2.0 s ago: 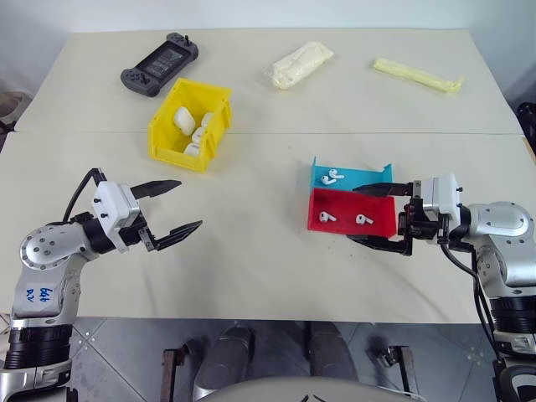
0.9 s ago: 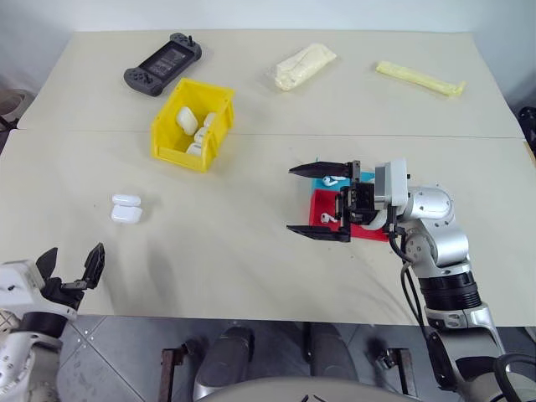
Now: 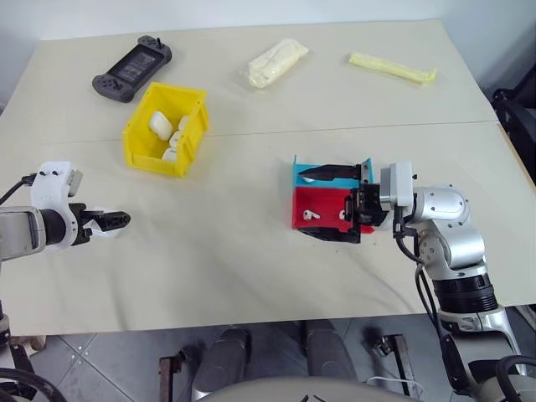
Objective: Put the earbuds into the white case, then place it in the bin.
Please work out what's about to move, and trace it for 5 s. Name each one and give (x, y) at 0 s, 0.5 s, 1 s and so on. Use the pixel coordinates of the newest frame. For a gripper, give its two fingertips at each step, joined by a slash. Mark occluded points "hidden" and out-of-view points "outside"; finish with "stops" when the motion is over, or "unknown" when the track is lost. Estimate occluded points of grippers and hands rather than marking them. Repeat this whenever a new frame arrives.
white earbud charging case: (105, 222) (108, 220) (109, 218) (108, 218) (140, 216) (241, 202) (313, 210) (306, 215) (302, 222) stops
white earbud: (346, 215) hidden hidden (348, 216) (348, 216) (358, 219) (358, 218) (360, 218) (361, 218) (360, 217) (358, 214)
white earbud: hidden hidden hidden hidden (319, 172) (329, 174) stops
left gripper: (124, 217)/(131, 218) (123, 223)/(131, 224) (121, 225)/(129, 227) (118, 225)/(126, 227) (137, 214)/(158, 226) (238, 192)/(260, 219) (309, 194)/(330, 234) (304, 197)/(322, 239) (303, 204)/(318, 245) stops
right gripper: (297, 173)/(296, 229) (298, 173)/(294, 227) (299, 172)/(292, 226) (300, 173)/(292, 226) (308, 174)/(300, 226) (370, 178)/(351, 225) (430, 205)/(407, 247) (384, 188)/(371, 229) (367, 202)/(357, 228) (361, 208)/(353, 222) (358, 208)/(353, 217)

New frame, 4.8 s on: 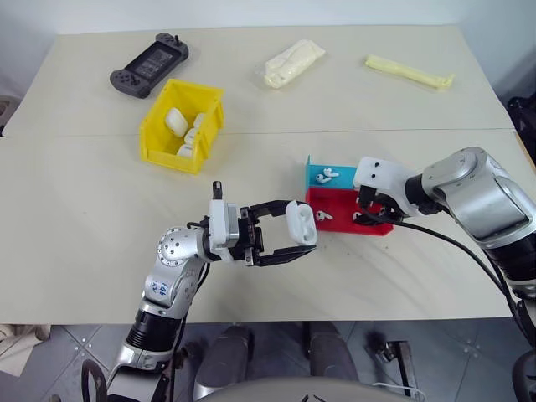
white earbud charging case: (301, 223) (301, 221) (294, 214) (292, 211) (293, 210) (293, 207) (295, 208) (296, 208) (281, 213) (278, 218) (284, 219)
white earbud: (359, 217) (357, 210) (345, 201) (342, 177) (320, 178) (300, 187) (301, 189) (302, 197) (286, 204) (282, 209) (287, 210)
left gripper: (301, 204)/(317, 246) (302, 202)/(318, 244) (296, 196)/(311, 237) (293, 194)/(308, 235) (294, 194)/(309, 235) (293, 192)/(308, 234) (295, 192)/(310, 234) (297, 192)/(312, 234) (282, 197)/(296, 237) (278, 201)/(292, 241) (284, 203)/(299, 241)
right gripper: (360, 210)/(353, 220) (356, 204)/(353, 213) (342, 195)/(340, 205) (340, 169)/(334, 181) (321, 170)/(313, 182) (301, 178)/(293, 190) (301, 179)/(293, 192) (306, 171)/(293, 206) (380, 195)/(359, 234) (404, 184)/(384, 223) (360, 152)/(348, 189)

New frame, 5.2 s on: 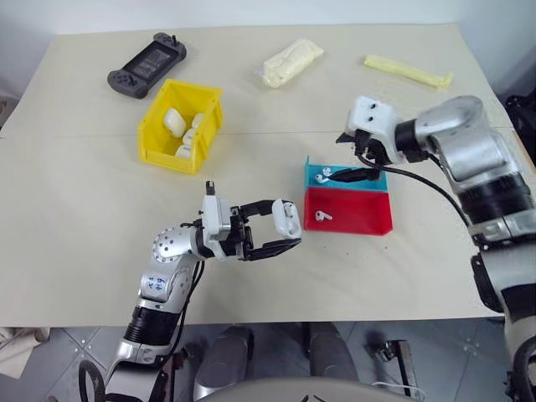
white earbud charging case: (286, 219) (284, 218) (280, 215) (279, 214) (281, 212) (287, 198) (290, 191) (294, 186) (287, 187) (267, 195) (258, 210)
white earbud: (289, 210) (286, 209) (282, 206) (281, 205) (283, 202) (289, 189) (293, 182) (297, 178) (290, 179) (271, 188) (259, 202)
white earbud: (329, 172) (320, 173) (318, 171) (316, 171) (332, 145) (333, 163) (328, 166) (310, 177) (295, 188) (274, 200) (260, 216)
left gripper: (286, 203)/(301, 240) (283, 203)/(300, 239) (280, 200)/(296, 235) (278, 198)/(296, 234) (279, 196)/(297, 232) (284, 183)/(302, 218) (288, 177)/(306, 211) (292, 173)/(311, 206) (285, 174)/(302, 207) (266, 181)/(279, 214) (257, 195)/(266, 226)
right gripper: (336, 142)/(327, 177) (321, 152)/(318, 184) (316, 160)/(315, 179) (314, 165)/(313, 176) (331, 140)/(329, 151) (333, 157)/(327, 169) (329, 160)/(322, 172) (313, 172)/(306, 182) (315, 180)/(307, 193) (340, 188)/(328, 208) (334, 199)/(325, 216)

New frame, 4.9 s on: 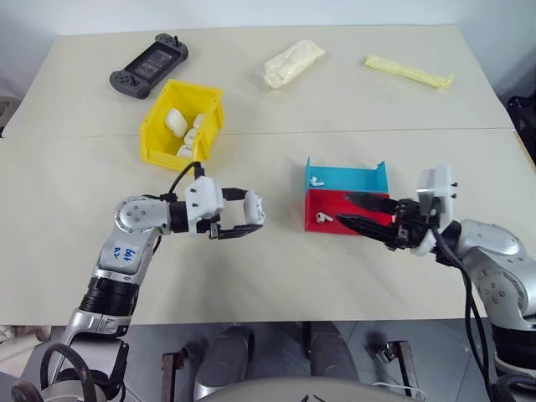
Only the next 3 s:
white earbud charging case: (254, 209) (273, 214) (277, 210) (212, 177) (180, 126) (182, 112) (183, 116)
left gripper: (253, 193)/(263, 225) (271, 199)/(280, 231) (275, 196)/(285, 227) (205, 169)/(227, 187) (168, 123)/(197, 130) (167, 105)/(199, 120) (154, 117)/(187, 142)
right gripper: (344, 196)/(334, 215) (293, 209)/(289, 218) (301, 217)/(299, 222) (359, 187)/(340, 214) (378, 167)/(346, 206) (376, 167)/(343, 206) (376, 170)/(345, 209)

